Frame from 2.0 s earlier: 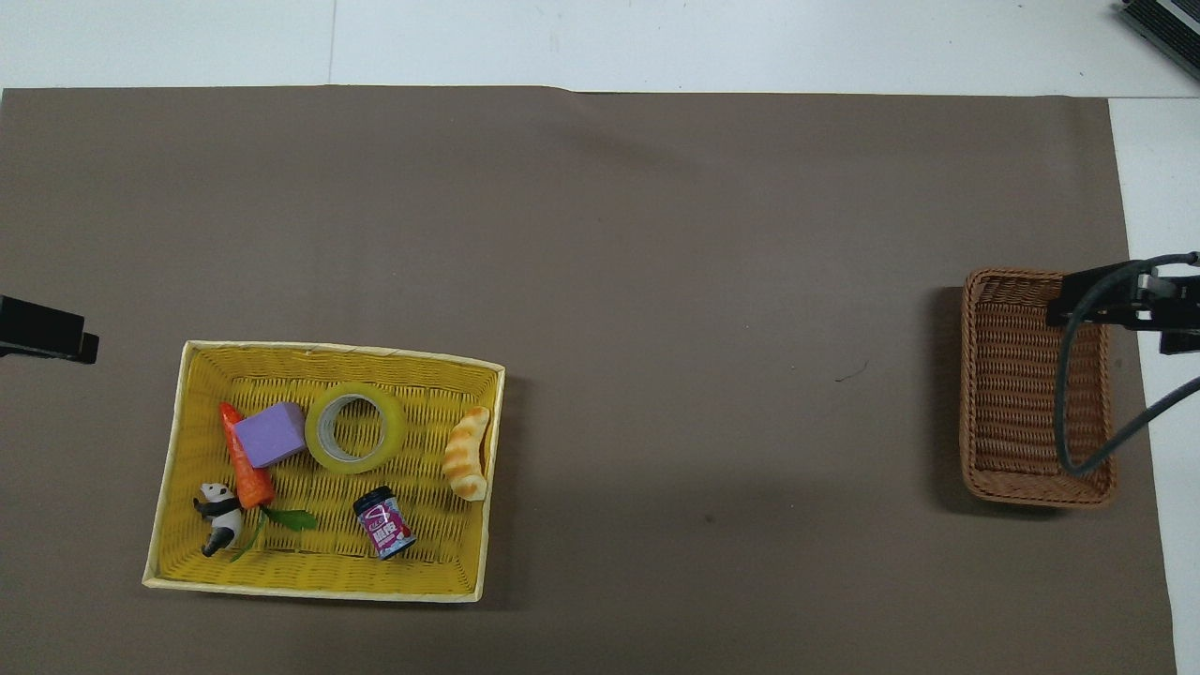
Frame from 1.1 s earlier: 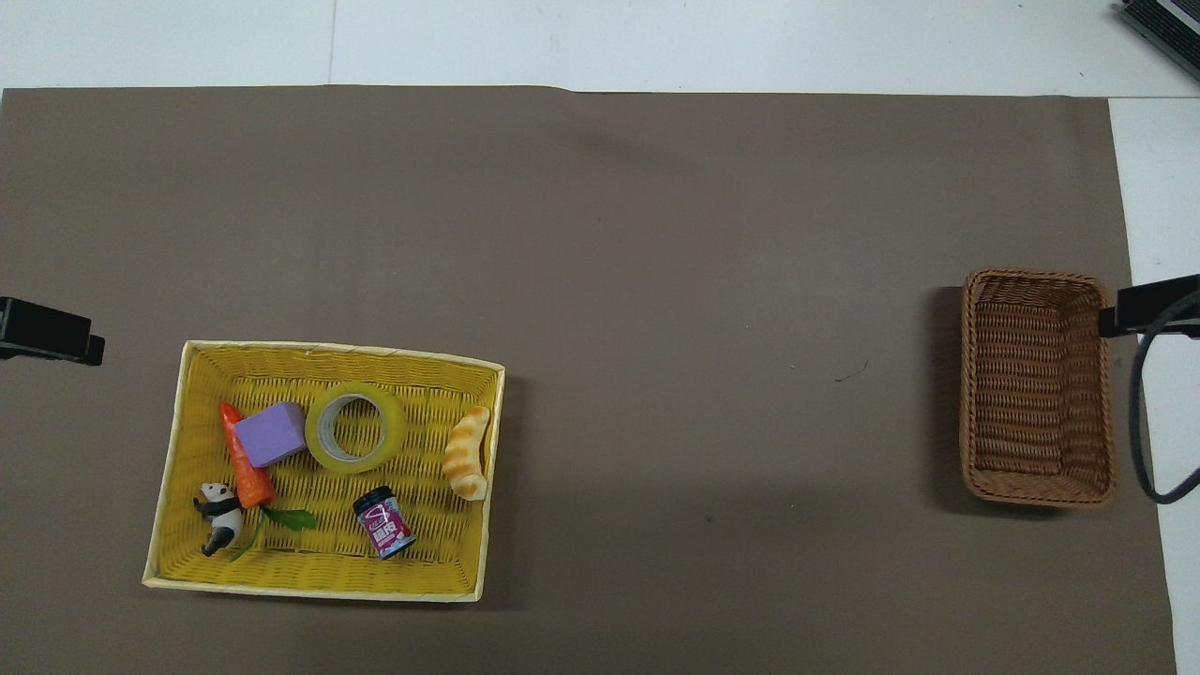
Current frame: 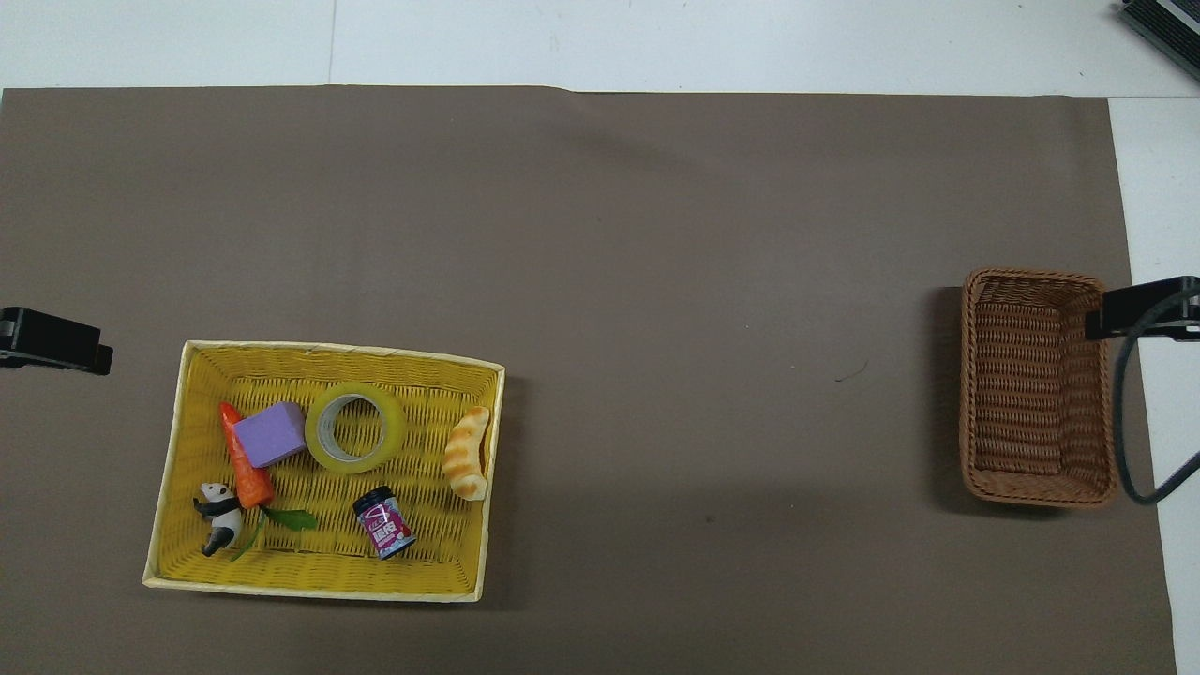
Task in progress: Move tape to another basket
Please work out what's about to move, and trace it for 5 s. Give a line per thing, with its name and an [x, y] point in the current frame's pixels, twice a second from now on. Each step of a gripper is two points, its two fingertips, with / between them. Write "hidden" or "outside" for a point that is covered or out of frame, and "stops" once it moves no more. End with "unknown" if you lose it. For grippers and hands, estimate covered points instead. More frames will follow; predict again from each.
yellow tape roll: [354, 427] [354, 427] [354, 427] [354, 427] [354, 427] [354, 427] [354, 427] [354, 427] [354, 427] [349, 424] [326, 406]
robot's left gripper: [102, 363]/outside [197, 366]/[84, 362] [235, 377]/[134, 374] [285, 386]/[198, 378] [317, 388]/[238, 379] [357, 386]/[298, 377] [350, 407]/[305, 395] [352, 421]/[308, 409] [341, 419]/[311, 411] [322, 415]/[307, 412] [286, 401]/[269, 397]
robot's right gripper: outside/[1096, 325] outside/[1096, 325] outside/[1096, 325] outside/[1096, 325] outside/[1096, 325] [1182, 338]/[1076, 327] outside/[1100, 326] [1193, 339]/[1088, 327] [1195, 340]/[1090, 327] [1198, 348]/[1093, 335] [1178, 341]/[1075, 331]

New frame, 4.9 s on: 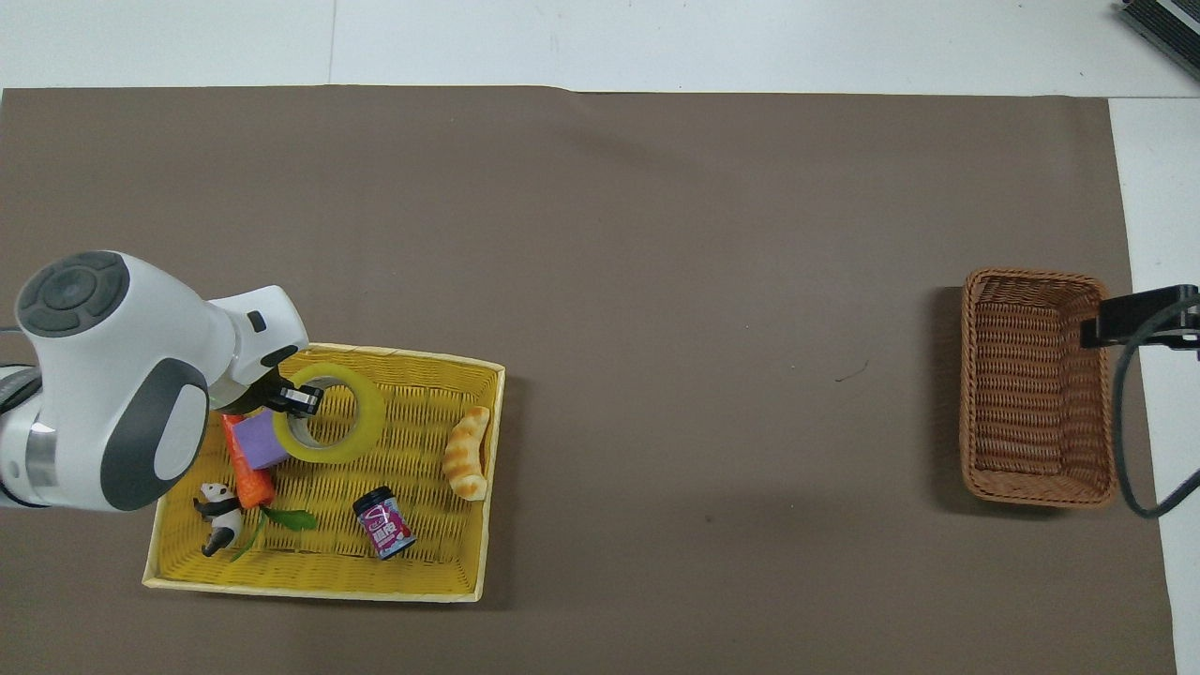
yellow tape roll: [330, 412] [312, 378] [399, 378] [493, 396] [602, 396] [623, 387] [643, 377] [718, 333] [859, 325] [970, 355] [1008, 368]
robot's left gripper: [299, 404]/[283, 400] [290, 371]/[272, 372] [429, 397]/[410, 401] [531, 415]/[513, 420] [570, 398]/[551, 404] [598, 398]/[579, 405] [621, 376]/[556, 402] [565, 324]/[496, 376] [440, 326]/[368, 361] [293, 320]/[203, 315] [199, 339]/[92, 329]
robot's right gripper: [1198, 346]/[1093, 333] [999, 318]/[909, 321] [791, 341]/[715, 333] [681, 368]/[621, 341] [676, 394]/[626, 379] [670, 386]/[640, 378] [669, 370]/[669, 370] [723, 341]/[723, 341] [869, 325]/[869, 325] [969, 349]/[969, 349] [1013, 369]/[1013, 369]

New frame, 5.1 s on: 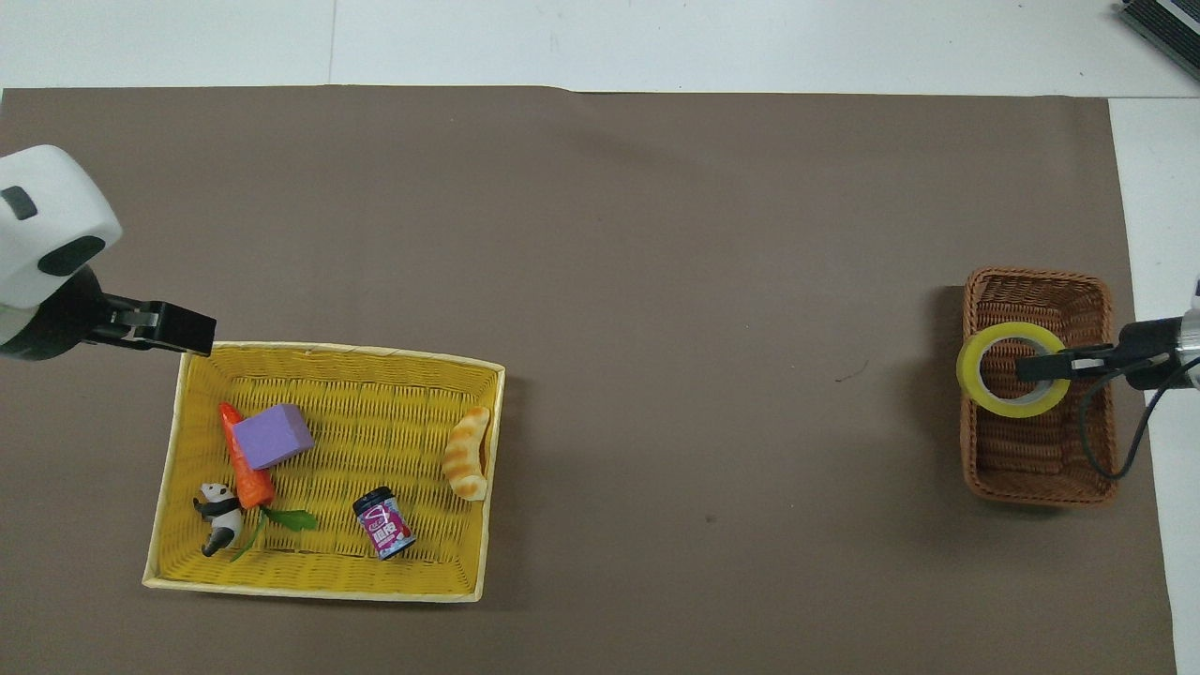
yellow tape roll: [1013, 369] [1043, 366] [1051, 365] [1047, 357] [1050, 339] stops
robot's left gripper: [185, 336]/[77, 325] [146, 322]/[37, 319] [143, 321]/[34, 318] [114, 322]/outside stops
robot's right gripper: [1015, 367]/[1015, 367] [1041, 365]/[1041, 365] [1042, 367]/[1042, 367] [1061, 342]/[1042, 346] [1117, 268]/[1060, 284] [1120, 266]/[1039, 280] [1101, 298]/[1004, 298] [1198, 335]/[1095, 320] outside/[1124, 317] outside/[1107, 321] outside/[1111, 339]

